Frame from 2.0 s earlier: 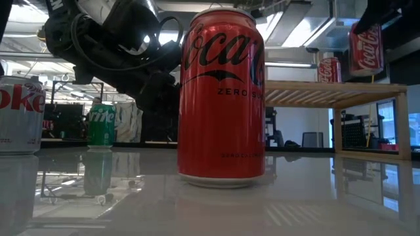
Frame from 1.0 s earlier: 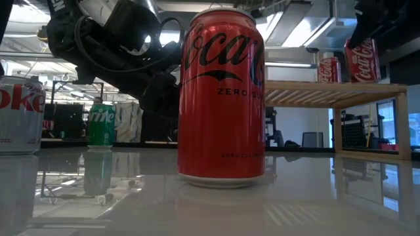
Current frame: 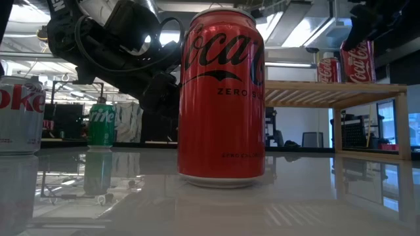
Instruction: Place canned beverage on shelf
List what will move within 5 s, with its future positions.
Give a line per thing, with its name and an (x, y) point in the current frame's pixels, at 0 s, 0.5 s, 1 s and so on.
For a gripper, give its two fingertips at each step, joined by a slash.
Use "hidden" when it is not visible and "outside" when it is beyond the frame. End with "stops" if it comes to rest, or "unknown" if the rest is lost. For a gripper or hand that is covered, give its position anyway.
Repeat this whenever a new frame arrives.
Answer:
robot's left gripper: (209, 119)/(209, 119) (209, 119)/(209, 119) (210, 117)/(210, 117) (212, 107)/(213, 107) (203, 82)/(210, 78) (201, 77)/(208, 75) (198, 96)/(205, 93) (215, 85)/(215, 76) (195, 61)/(191, 43) (154, 56)/(137, 10) (174, 102)/(175, 78)
robot's right gripper: (342, 50)/(353, 49) (340, 45)/(351, 45) (336, 19)/(346, 26) (302, 10)/(301, 27) outside/(302, 13) (311, 16)/(301, 32) (310, 51)/(296, 62) (308, 64)/(295, 71) (306, 50)/(288, 65) (321, 6)/(275, 44) (269, 30)/(242, 65)

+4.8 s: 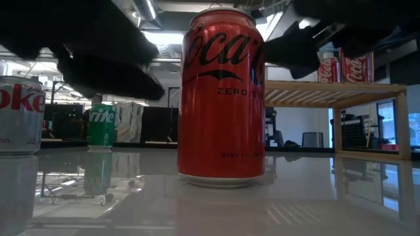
red Coca-Cola Zero can: (221, 98) (225, 101) (230, 104) (231, 104) (231, 104) (239, 99) (247, 106) (247, 106) (251, 106) (255, 105) (257, 105)
robot's left gripper: (165, 95)/(157, 61) (185, 102)/(194, 85) (194, 106)/(205, 93) (193, 106)/(202, 93) (189, 98)/(200, 85) (186, 97)/(197, 87) (188, 97)/(197, 87) (205, 115)/(215, 106) (204, 111)/(218, 105) stops
robot's right gripper: (292, 14)/(256, 54) (258, 36)/(236, 68) (243, 36)/(230, 73) (243, 36)/(231, 73) (245, 35)/(231, 73) (266, 7)/(242, 58) (267, 26)/(251, 55) (303, 82)/(278, 93) (290, 80)/(266, 95) (299, 31)/(272, 60) outside/(245, 28)

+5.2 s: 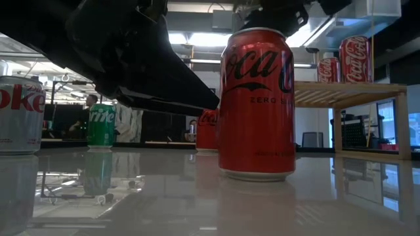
red Coca-Cola Zero can: (257, 105) (257, 105) (259, 94) (289, 10) (295, 15) (301, 35) (306, 61) (308, 69) stops
robot's left gripper: (204, 111)/(217, 104) (204, 111)/(217, 104) (204, 111)/(217, 104) (203, 109)/(216, 102) (204, 109)/(217, 102) (205, 110)/(216, 105) (214, 115)/(218, 121) (219, 125)/(220, 136) (219, 125)/(220, 136) (220, 122)/(221, 133) (210, 43)/(217, 44)
robot's right gripper: (266, 7)/(244, 37) (255, 39)/(238, 64) (256, 55)/(240, 75) outside outside (293, 19)/(295, 24) (295, 49)/(300, 52) (297, 60)/(302, 64) (297, 61)/(304, 65) (295, 36)/(300, 44) (290, 8)/(286, 26)

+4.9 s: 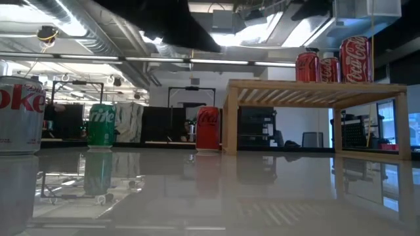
red Coca-Cola Zero can: (208, 130) (208, 130) (208, 130) (208, 130) (208, 130) (208, 130) (206, 125) (204, 119) (202, 103) (233, 99) (261, 108)
robot's left gripper: (213, 49)/(220, 50) (205, 70)/(210, 70) (208, 89)/(212, 87) (203, 93)/(210, 91) (205, 90)/(213, 89) (208, 105)/(214, 102) (209, 117)/(214, 115) (209, 115)/(211, 113) (210, 87)/(207, 81) (247, 66)/(238, 55) (271, 88)/(267, 74)
robot's right gripper: (292, 4)/(291, 21) (278, 24)/(268, 43) (283, 1)/(267, 27) (279, 7)/(266, 28) (277, 11)/(266, 35) (273, 18)/(264, 40) (273, 19)/(263, 39) (274, 19)/(264, 40) (269, 26)/(263, 41) (304, 26)/(281, 52) (346, 9)/(305, 46)

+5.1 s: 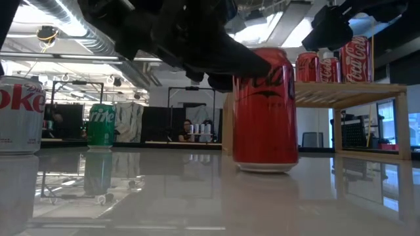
red Coca-Cola Zero can: (264, 110) (263, 109) (263, 109) (263, 109) (263, 109) (271, 99) (291, 73) (311, 48) (322, 38) (320, 52) (319, 61)
robot's left gripper: (272, 86)/(267, 70) (274, 82)/(267, 61) (242, 70)/(227, 39) (240, 107)/(228, 94) (246, 114)/(238, 105) stops
robot's right gripper: (349, 7)/(306, 45) (353, 5)/(307, 44) outside/(286, 38) (269, 28)/(252, 58) (268, 68)/(250, 90) (268, 48)/(253, 69) outside/(290, 3) (312, 3)/(310, 12) (316, 25)/(317, 30) (310, 41)/(311, 48) (311, 49)/(313, 56)

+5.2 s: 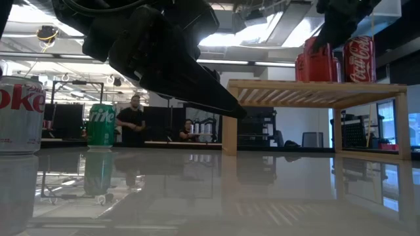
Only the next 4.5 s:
green Sprite can: (101, 127) (101, 127) (101, 127) (101, 127) (101, 127) (101, 127) (101, 127) (101, 127) (112, 125) (143, 110)
robot's left gripper: (245, 115)/(235, 106) (245, 115)/(235, 106) (244, 110)/(234, 92) (192, 81)/(197, 67) (155, 83)/(169, 82) (119, 85)/(136, 89) (100, 94)/(119, 98) (96, 111)/(115, 115) (106, 115)/(119, 117) (134, 106)/(147, 101)
robot's right gripper: (311, 49)/(314, 57) (311, 32)/(315, 41) outside/(299, 24) outside/(298, 16) outside outside/(297, 12) outside/(295, 10) outside/(295, 10) outside/(295, 11) outside/(293, 15)

